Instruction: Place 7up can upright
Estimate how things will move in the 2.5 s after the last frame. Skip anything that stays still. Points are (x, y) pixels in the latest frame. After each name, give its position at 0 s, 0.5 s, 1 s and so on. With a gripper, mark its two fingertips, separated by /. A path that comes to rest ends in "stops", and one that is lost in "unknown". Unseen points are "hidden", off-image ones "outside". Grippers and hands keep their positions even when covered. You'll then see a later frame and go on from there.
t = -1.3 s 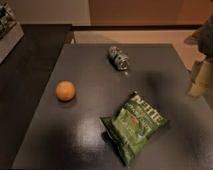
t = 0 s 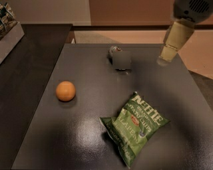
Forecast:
robot gripper with beige fingers: (163, 65)/(160, 63) (151, 69)/(149, 67) (139, 74)/(138, 72) (132, 76)/(131, 73) (133, 72)/(132, 69) (134, 69)/(133, 67)

